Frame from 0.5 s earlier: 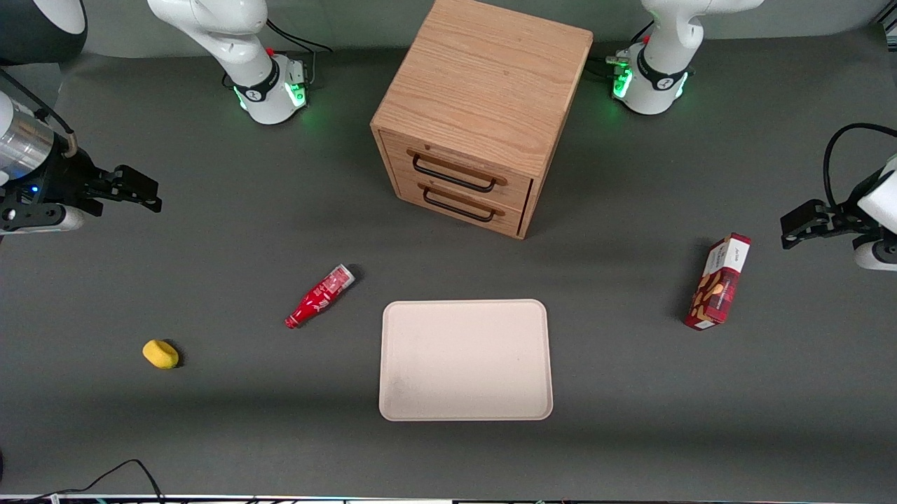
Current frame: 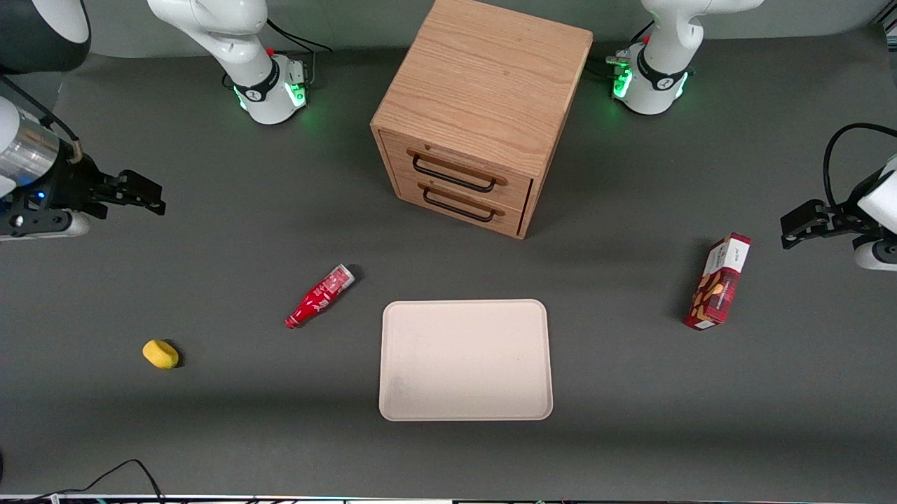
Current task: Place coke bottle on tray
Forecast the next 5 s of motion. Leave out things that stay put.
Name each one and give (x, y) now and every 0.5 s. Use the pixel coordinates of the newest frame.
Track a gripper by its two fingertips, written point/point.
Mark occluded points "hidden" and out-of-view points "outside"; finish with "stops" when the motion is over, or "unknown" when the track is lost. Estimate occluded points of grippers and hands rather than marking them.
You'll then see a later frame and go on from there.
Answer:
red coke bottle: (320, 297) (320, 297) (320, 297) (320, 297) (320, 296) (323, 300) (332, 314) (352, 332) (393, 353) (407, 351) (402, 355)
gripper: (111, 215)/(163, 211) (199, 256)/(244, 263) (285, 263)/(319, 285) (312, 275)/(337, 301) (308, 284)/(325, 303) (314, 290)/(327, 305) (301, 302)/(319, 316) (350, 330)/(376, 333) (390, 357)/(413, 351) (397, 355)/(419, 350) (386, 364)/(415, 359)

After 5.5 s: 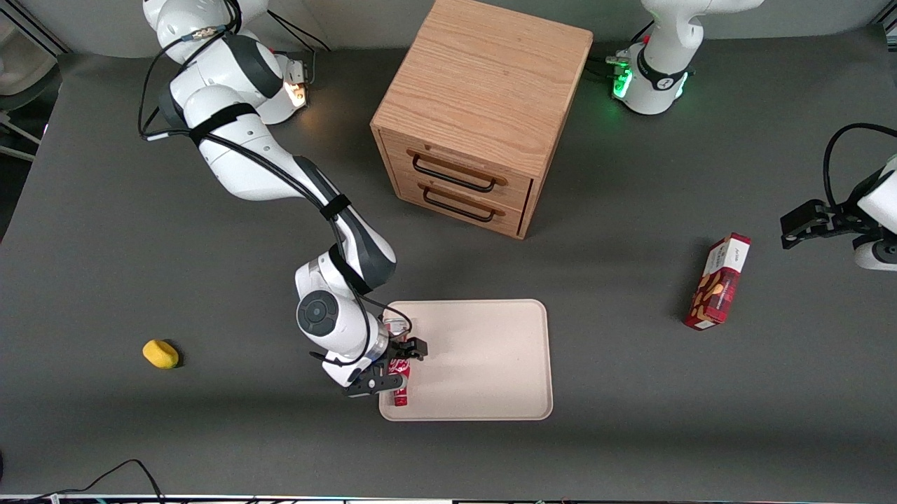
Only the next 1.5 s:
gripper: (384, 364)/(421, 358) (369, 374)/(408, 365) (285, 357)/(329, 352) (190, 283)/(238, 283)

